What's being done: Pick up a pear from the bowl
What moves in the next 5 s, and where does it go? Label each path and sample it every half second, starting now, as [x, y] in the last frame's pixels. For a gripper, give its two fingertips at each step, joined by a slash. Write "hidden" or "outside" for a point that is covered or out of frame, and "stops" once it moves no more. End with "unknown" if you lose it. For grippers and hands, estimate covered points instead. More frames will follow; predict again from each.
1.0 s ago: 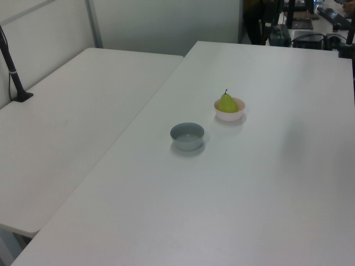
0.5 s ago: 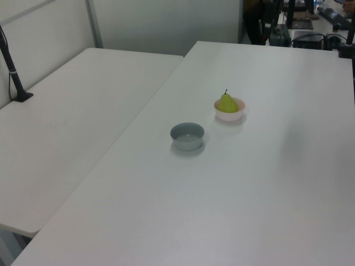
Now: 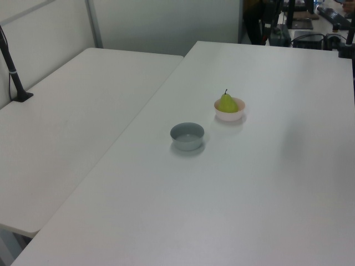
green pear: [228, 106] [228, 106] [228, 106] [228, 106] [228, 106] [228, 106] [228, 106] [228, 104] [231, 90] [245, 61] [255, 44]
gripper: [274, 26]/[267, 35] [272, 30]/[268, 38] [262, 37]/[266, 47] [244, 52]/[246, 64] [236, 76]/[238, 87] [228, 89]/[230, 100] [226, 98]/[227, 107] [226, 99]/[226, 105] [230, 82]/[230, 88] [243, 54]/[244, 59] [254, 35]/[256, 40]

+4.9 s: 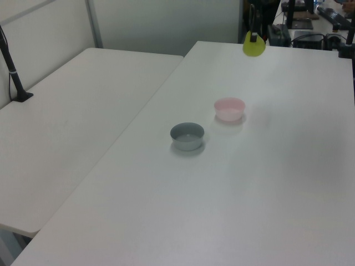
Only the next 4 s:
green pear: [254, 44] [257, 46] [253, 64] [248, 80] stops
gripper: [252, 37]/[253, 42] [255, 39]/[256, 44] [252, 58]/[252, 62] [247, 74]/[247, 79] [246, 68]/[245, 75] [256, 44]/[253, 52] [280, 19]/[273, 26] [284, 15]/[277, 22] [274, 18]/[267, 25]

